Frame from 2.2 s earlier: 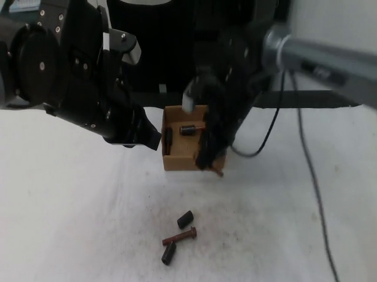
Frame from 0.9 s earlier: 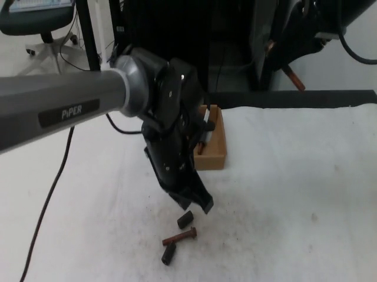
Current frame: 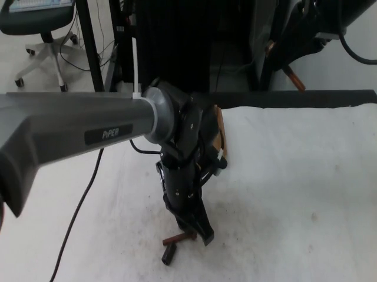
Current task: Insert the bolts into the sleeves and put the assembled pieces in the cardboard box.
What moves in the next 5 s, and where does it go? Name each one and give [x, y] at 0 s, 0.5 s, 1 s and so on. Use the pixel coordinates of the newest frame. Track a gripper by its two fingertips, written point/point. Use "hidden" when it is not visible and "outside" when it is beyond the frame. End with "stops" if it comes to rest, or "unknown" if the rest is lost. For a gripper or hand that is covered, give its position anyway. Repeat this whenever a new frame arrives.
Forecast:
rusty bolt: [285, 66] [286, 66] [286, 66] [286, 66] [288, 59] [291, 40] [293, 28] hidden hidden hidden hidden
black sleeve: [185, 220] [185, 221] [187, 223] [187, 223] [188, 211] [193, 180] [195, 162] hidden hidden hidden hidden
left gripper: [186, 230]/[206, 241] [186, 229]/[207, 240] [186, 230]/[204, 241] [186, 230]/[204, 241] [188, 217]/[205, 228] [191, 184]/[208, 196] [193, 165]/[210, 177] outside outside outside outside
right gripper: [273, 67]/[279, 55] [273, 67]/[279, 55] [273, 68]/[280, 56] [274, 68]/[280, 56] [276, 59]/[282, 48] [280, 38]/[286, 27] [282, 25]/[288, 15] outside outside outside outside

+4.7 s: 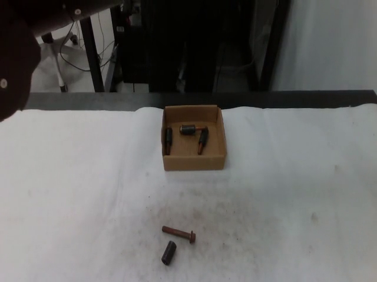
rusty bolt: hidden hidden hidden hidden hidden hidden hidden hidden [175, 89] [189, 119] [194, 123]
black sleeve: hidden hidden hidden hidden hidden hidden hidden hidden [176, 83] [190, 114] [195, 120]
left gripper: outside outside outside outside outside outside outside outside [170, 87]/[181, 83] [185, 115]/[196, 111] [189, 123]/[203, 115]

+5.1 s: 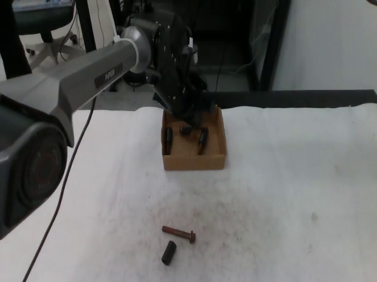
rusty bolt: [194, 122] [210, 150] stops
black sleeve: [195, 120] [213, 148] stops
left gripper: [190, 123]/[204, 115] [190, 124]/[209, 106] [186, 159]/[209, 147] [181, 194]/[210, 188] [177, 229]/[210, 229] [160, 276]/[193, 281] [196, 246]/[192, 220] [174, 248]/[181, 224] [165, 257]/[188, 254] [159, 245]/[186, 247] [167, 264]/[187, 259]

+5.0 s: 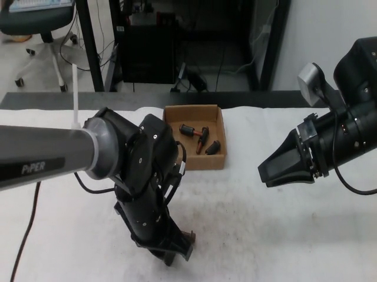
black sleeve: [169, 253] [169, 253] [172, 253] [178, 240] [186, 218] [194, 196] [200, 195] [210, 209] stops
left gripper: [167, 264]/[187, 259] [171, 267]/[192, 264] [173, 263]/[194, 261] [176, 248]/[196, 244] [181, 227]/[198, 220] [187, 206]/[201, 195] [188, 204]/[205, 182] [184, 196]/[207, 170] [163, 233]/[161, 211] [148, 251]/[160, 232] [147, 264]/[167, 247]
right gripper: [267, 184]/[260, 173] [266, 183]/[259, 172] [266, 182]/[259, 172] [266, 181]/[259, 170] [265, 179]/[258, 168] [264, 177]/[258, 166] [262, 173]/[256, 162] stops

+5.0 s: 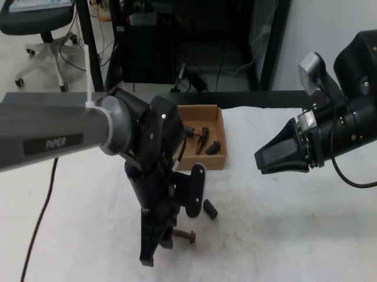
rusty bolt: [179, 234] [179, 234] [179, 234] [179, 234] [179, 234] hidden hidden [131, 121] [119, 115] stops
left gripper: [147, 264]/[167, 247] [159, 256]/[177, 231] [164, 267]/[183, 246] [167, 270]/[185, 247] [166, 271]/[186, 244] [173, 245]/[178, 226] [155, 168]/[158, 153] [136, 116]/[138, 105] [126, 109]/[126, 97] stops
right gripper: [262, 171]/[256, 160] [262, 171]/[256, 160] [262, 171]/[256, 160] [262, 170]/[256, 160] [262, 170]/[256, 160] [262, 170]/[256, 160] [243, 178]/[237, 168] [228, 194]/[220, 182] [218, 209]/[208, 195] [208, 203]/[197, 189] [211, 220]/[200, 206]

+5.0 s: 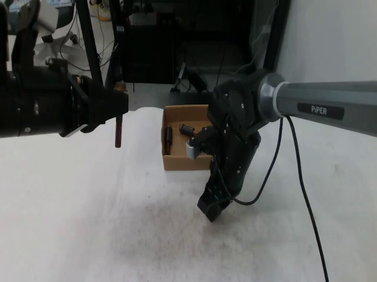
rusty bolt: [119, 115] [119, 115] [119, 115] [121, 39] hidden hidden hidden hidden hidden hidden hidden
black sleeve: [210, 209] [210, 209] [210, 210] [186, 105] [168, 53] [157, 25] [177, 10] [184, 9] [174, 21] stops
left gripper: [126, 109]/[126, 98] [126, 109]/[126, 98] [126, 109]/[126, 98] [125, 22]/[124, 11] outside outside outside outside outside outside outside
right gripper: [211, 220]/[200, 206] [209, 218]/[197, 205] [209, 219]/[199, 207] [186, 112]/[180, 102] [168, 63]/[162, 48] [158, 37]/[152, 21] [178, 22]/[173, 6] [184, 21]/[181, 6] [171, 38]/[172, 17] [173, 42]/[176, 21] [174, 40]/[177, 19]

